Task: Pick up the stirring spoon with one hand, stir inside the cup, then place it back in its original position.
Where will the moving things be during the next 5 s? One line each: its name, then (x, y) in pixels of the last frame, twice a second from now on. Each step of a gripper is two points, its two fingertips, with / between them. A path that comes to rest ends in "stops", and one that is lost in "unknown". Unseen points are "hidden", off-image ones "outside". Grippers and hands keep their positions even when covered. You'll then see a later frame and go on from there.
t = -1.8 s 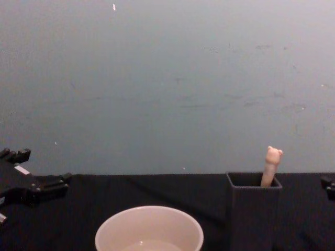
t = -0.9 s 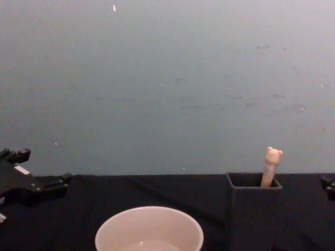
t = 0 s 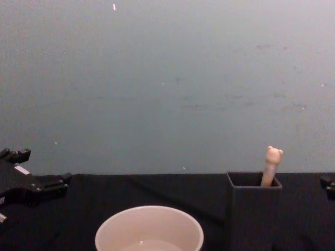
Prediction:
metal spoon with bear-shaped handle: (261, 199) (261, 199) (261, 199) (261, 199) (261, 199) (261, 199) (261, 199) (261, 190) (262, 147) (248, 109) (217, 130)
robot's right gripper: (327, 181)/outside (314, 174)/outside (279, 175)/(312, 164) (252, 166)/(284, 155) (248, 166)/(280, 155) (252, 164)/(275, 156) (262, 161)/(270, 159) (263, 154)/(270, 151) (266, 107)/(274, 105) (261, 59)/(269, 58) (201, 78)/(209, 76)

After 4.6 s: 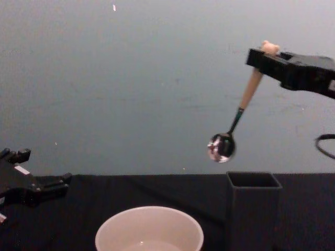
metal spoon with bear-shaped handle: (244, 102) (211, 136) (177, 170) (150, 198) (167, 196) (169, 208) (150, 215) (153, 202) (153, 214) (154, 227) (161, 224)
robot's right gripper: (251, 57)/(259, 56) (193, 88)/(201, 86) (161, 147)/(169, 141) (146, 158)/(154, 152) (162, 156)/(169, 150) (173, 162)/(181, 156) (142, 172)/(150, 164) (151, 159)/(159, 152) (175, 169)/(182, 162) (154, 184)/(162, 175) (134, 172)/(142, 165)

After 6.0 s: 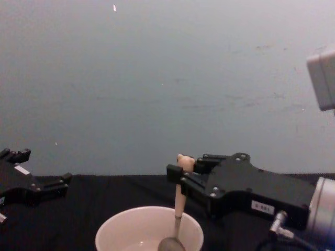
metal spoon with bear-shaped handle: (178, 211) (170, 207) (163, 203) (157, 202) (157, 216) (158, 231) (139, 209) (154, 197) (161, 179) (191, 116) (240, 94)
robot's right gripper: (173, 171)/(180, 163) (139, 181)/(147, 173) (141, 164)/(149, 157) (152, 160)/(160, 154) (170, 166)/(178, 160) (148, 189)/(157, 180) (130, 169)/(138, 162) (147, 158)/(155, 152) (154, 147)/(162, 141) (191, 68)/(199, 65) (248, 41)/(256, 39)

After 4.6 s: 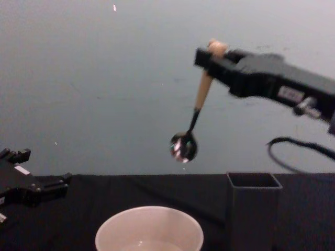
metal spoon with bear-shaped handle: (198, 101) (250, 92) (264, 118) (260, 149) (259, 180) (260, 189) (260, 193) (261, 197) (262, 199) stops
robot's right gripper: (203, 55)/(211, 52) (256, 45)/(264, 43) (269, 75)/(277, 72) (261, 106)/(269, 104) (260, 139)/(269, 138) (259, 152)/(267, 151) (256, 157)/(265, 156) (256, 157)/(265, 155) (246, 157)/(272, 153) (241, 159)/(278, 152) (245, 143)/(283, 139)

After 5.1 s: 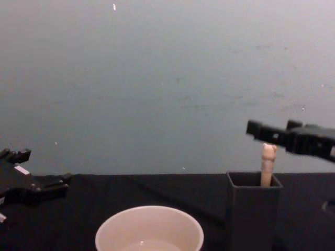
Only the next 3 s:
robot's right gripper: (251, 130)/(289, 128) (286, 137)/(329, 131) (280, 188)/(322, 177) stops

